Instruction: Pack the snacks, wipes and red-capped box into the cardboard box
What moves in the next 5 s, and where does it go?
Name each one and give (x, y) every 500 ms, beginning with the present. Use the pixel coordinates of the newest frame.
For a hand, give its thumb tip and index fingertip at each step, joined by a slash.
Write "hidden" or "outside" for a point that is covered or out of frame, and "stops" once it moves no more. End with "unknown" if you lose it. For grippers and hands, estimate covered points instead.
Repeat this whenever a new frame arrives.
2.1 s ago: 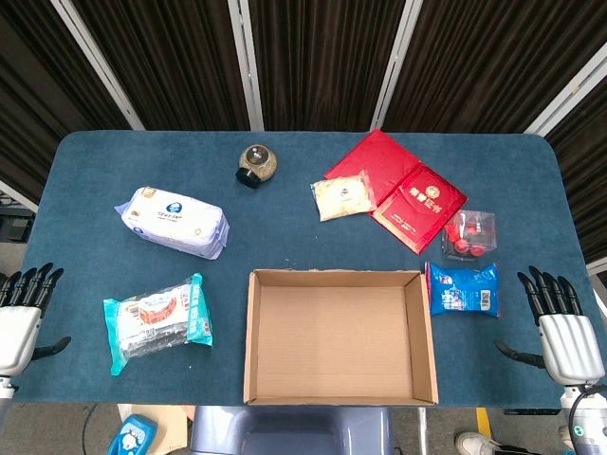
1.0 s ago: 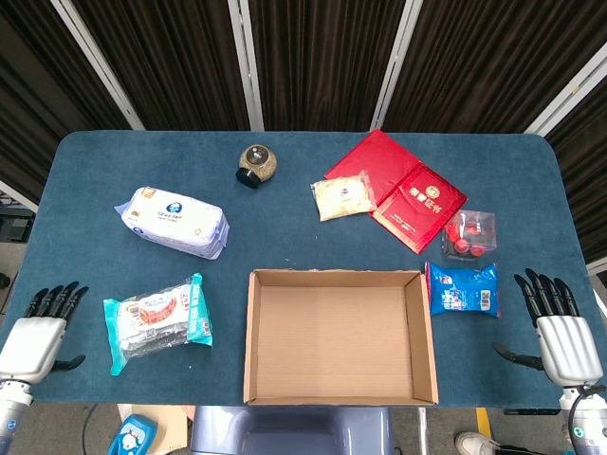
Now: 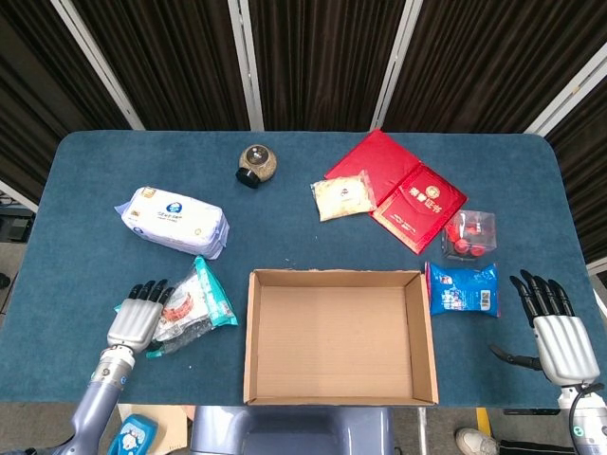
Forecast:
teal and clear snack bag: (178, 309) (185, 302) (199, 291) (227, 274) (292, 293) (316, 301) stops
lavender wipes pack: (175, 223) (175, 223) (175, 223) (175, 223) (175, 223) (175, 223) (175, 223) (175, 223) (175, 224) (182, 222) (228, 219)
left robot hand: (163, 343)/(175, 288) (169, 334)/(177, 283) (175, 332)/(184, 277) (197, 318)/(210, 261) (262, 323)/(293, 266) (240, 300)/(268, 238) (168, 266)/(188, 201) (156, 250)/(173, 188) (172, 246)/(185, 192) (189, 242)/(200, 196) (225, 241)/(243, 191)

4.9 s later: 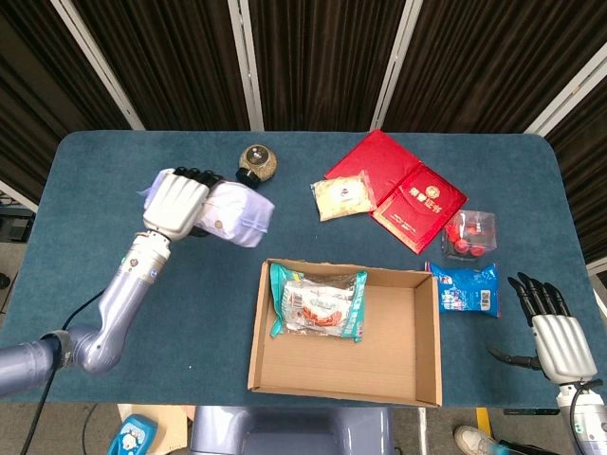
lavender wipes pack: (210, 207) (303, 268) (328, 299) (348, 347) (344, 351) (335, 357) stops
clear box of red-capped items: (469, 235) (469, 235) (469, 235) (469, 235) (469, 235) (469, 235) (469, 235) (467, 234) (464, 233) (458, 210) (402, 264)
left robot hand: (209, 230)/(223, 178) (289, 284)/(322, 243) (303, 309)/(342, 255) (244, 302)/(274, 235) (136, 317)/(145, 247) (103, 331)/(103, 262) stops
right robot hand: (487, 347)/(508, 278) (489, 347)/(510, 278) (493, 349)/(515, 279) (491, 348)/(511, 276) (482, 330)/(500, 258) (470, 278)/(487, 214) (471, 259)/(480, 202) (466, 253)/(476, 201) (459, 248)/(473, 205) (451, 229)/(468, 184) (400, 288)/(404, 234)

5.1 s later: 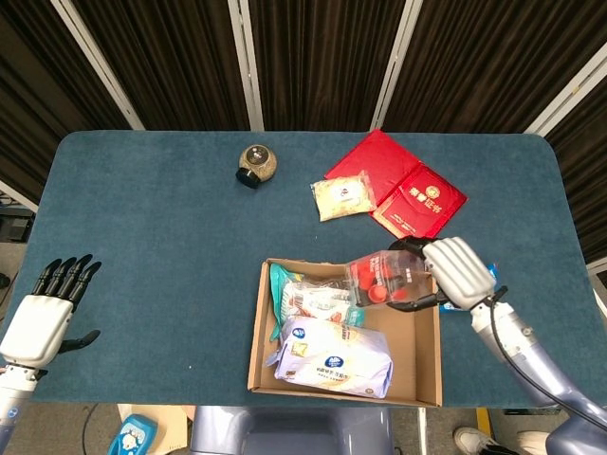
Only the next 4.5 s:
clear box of red-capped items: (388, 279) (391, 307) (395, 302) stops
blue snack bag: (462, 289) (462, 289) (462, 289) (462, 289) (462, 289) (462, 291) (461, 295) (470, 247) (422, 270) (369, 307)
right robot hand: (388, 304)/(389, 247) (390, 301)/(385, 229) (451, 257)/(452, 183) (480, 293)/(479, 229) (467, 312)/(457, 252) (465, 317)/(460, 268) (461, 312)/(462, 276) (473, 269)/(480, 228) (431, 293)/(432, 245) (395, 310)/(379, 243)

